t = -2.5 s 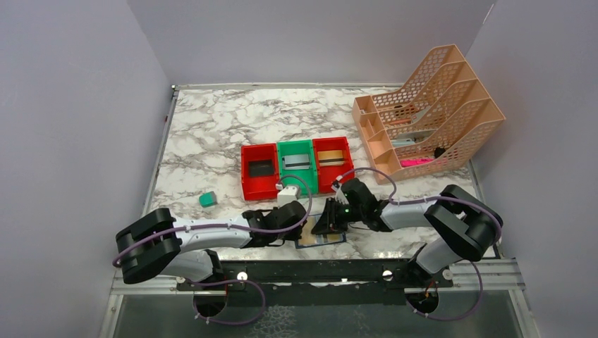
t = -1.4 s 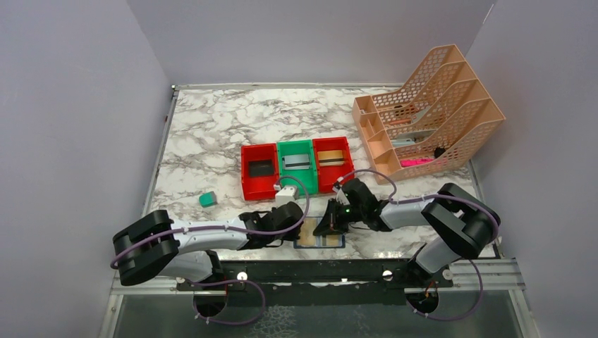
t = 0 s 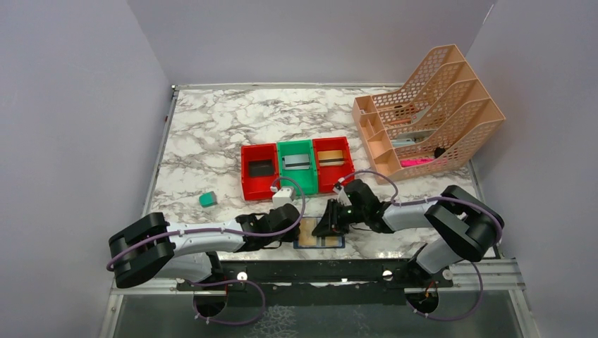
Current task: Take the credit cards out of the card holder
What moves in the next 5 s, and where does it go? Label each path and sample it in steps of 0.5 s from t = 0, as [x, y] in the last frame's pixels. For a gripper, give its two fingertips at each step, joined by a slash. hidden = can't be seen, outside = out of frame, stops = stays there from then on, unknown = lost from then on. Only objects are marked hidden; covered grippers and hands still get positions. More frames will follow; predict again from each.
robot's left gripper: [299, 231]/[299, 231] [299, 231]/[299, 231] [299, 231]/[299, 231] [297, 232]/[298, 232] [306, 225]/[313, 227] [312, 231]/[315, 231] [308, 233]/[310, 233] [309, 233]/[310, 233] [309, 233]/[310, 233] [309, 233]/[310, 233] [304, 233]/[307, 233]
robot's right gripper: [313, 233]/[316, 235] [316, 233]/[316, 233] [322, 232]/[322, 232] [326, 232]/[326, 232] [325, 232]/[325, 232] [324, 233]/[325, 233] [322, 230]/[325, 232] [321, 229]/[324, 230] [320, 229]/[321, 230] [321, 229]/[321, 229] [331, 223]/[331, 223]

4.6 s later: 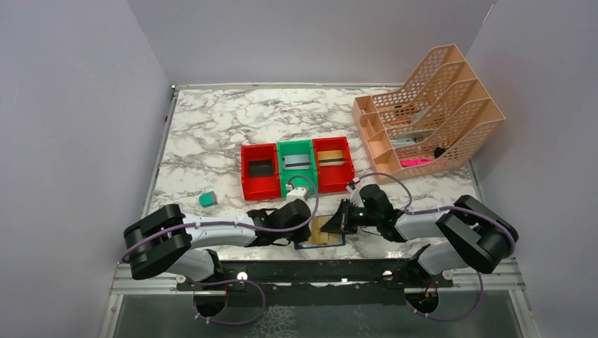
gold credit card: [323, 230] [332, 219] [341, 196] [336, 182] [331, 168] [328, 159] hidden hidden hidden hidden hidden
robot's left gripper: [309, 233]/[310, 233] [302, 232]/[306, 232] [284, 214]/[300, 215] [253, 188]/[277, 187] [228, 181]/[257, 179] [220, 179]/[249, 175] stops
robot's right gripper: [322, 229]/[322, 229] [335, 218]/[335, 218] [343, 197]/[343, 197] [352, 175]/[352, 175] [340, 161]/[340, 161] [337, 157]/[337, 157] [333, 150]/[333, 150] [332, 152]/[332, 152] [331, 154]/[332, 151] [330, 160]/[332, 153] [329, 160]/[332, 153]

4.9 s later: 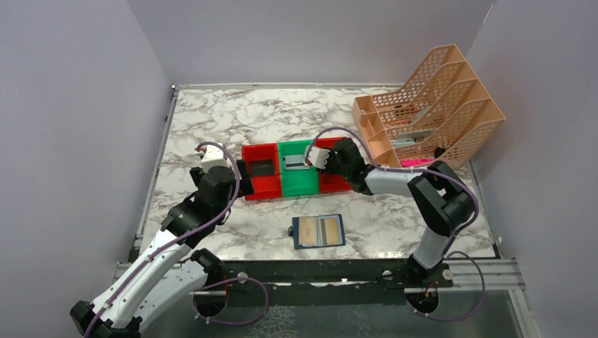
robot's right gripper: [330, 161]/[332, 153] [329, 141]/[346, 131] [309, 203]/[326, 200] [298, 227]/[317, 224] [297, 230]/[314, 227] [298, 230]/[313, 228] [301, 228]/[311, 226] [291, 227]/[310, 224] [299, 229]/[315, 226] [304, 225]/[317, 223] [315, 224]/[328, 223]

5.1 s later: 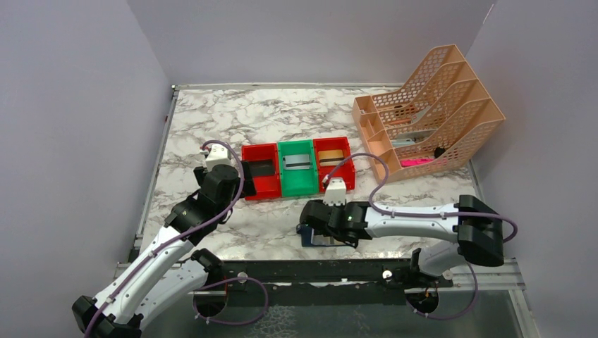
robot's left gripper: [220, 181]/[249, 177] [221, 181]/[250, 178] [268, 186]/[291, 189] [314, 216]/[327, 222] [323, 225]/[332, 228] [323, 231]/[330, 233] [324, 230]/[328, 230] [327, 230]/[327, 230] [324, 230]/[324, 230] stops
robot's right gripper: [318, 224]/[331, 223] [340, 224]/[353, 225] [346, 218]/[357, 221] [343, 221]/[348, 222] [340, 223]/[344, 224] [339, 224]/[342, 225] [339, 224]/[342, 225] [339, 224]/[342, 225] [340, 224]/[343, 225] [337, 225]/[341, 226] [331, 221]/[335, 222]

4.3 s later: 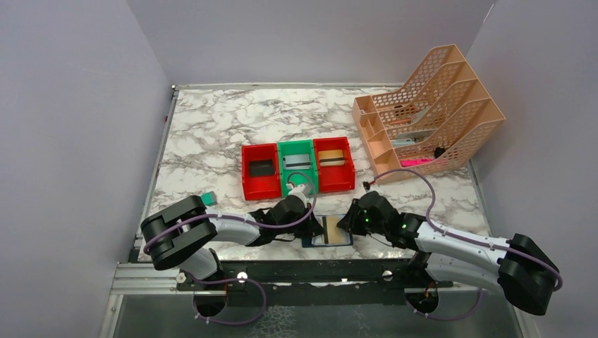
gold card with black stripe: [333, 230] [331, 230] [330, 230] [328, 230] [325, 230] [323, 228] [319, 223] [303, 210] [304, 207] [312, 208] [313, 209]
robot's left gripper: [324, 230]/[324, 230] [321, 231]/[325, 231] [321, 230]/[326, 230] [323, 229]/[324, 229] [320, 228]/[320, 228] [320, 225]/[320, 225] [317, 222]/[317, 222] [301, 209]/[301, 209] [296, 206]/[296, 206] [306, 208]/[306, 208] [305, 209]/[305, 209]
robot's right gripper: [338, 224]/[342, 225] [331, 221]/[335, 222] [332, 221]/[336, 222] [335, 223]/[338, 224] [337, 223]/[340, 224] [341, 222]/[346, 224] [327, 217]/[342, 220] [324, 207]/[343, 207] [318, 204]/[329, 203] [314, 209]/[317, 208] [313, 208]/[314, 207]

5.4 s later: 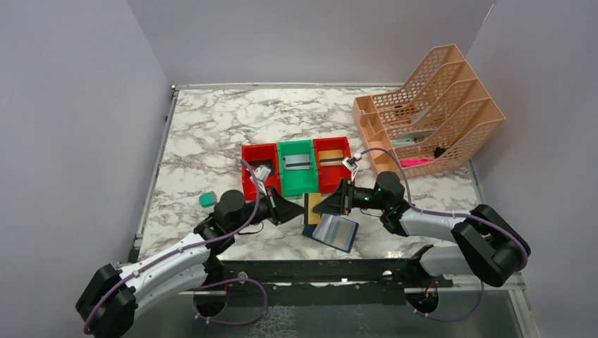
gold card with black stripe: [313, 208] [312, 208] [319, 202] [330, 182] [341, 162] [334, 159] hidden hidden hidden [332, 158] [332, 158]
robot's left gripper: [305, 207]/[305, 207] [305, 207]/[305, 207] [287, 197]/[304, 200] [247, 180]/[274, 181] [227, 185]/[256, 184] [229, 186]/[258, 186] [228, 185]/[257, 185] [228, 185]/[257, 185] [228, 185]/[257, 185] [227, 185]/[256, 185] [236, 188]/[265, 189]
robot's right gripper: [313, 210]/[314, 209] [314, 210]/[314, 210] [320, 202]/[320, 202] [341, 174]/[341, 174] [342, 163]/[342, 163] [337, 153]/[337, 153] [335, 150]/[335, 150] [332, 155]/[333, 153] [331, 159]/[333, 155] [330, 153]/[334, 147] [336, 189]/[347, 187]

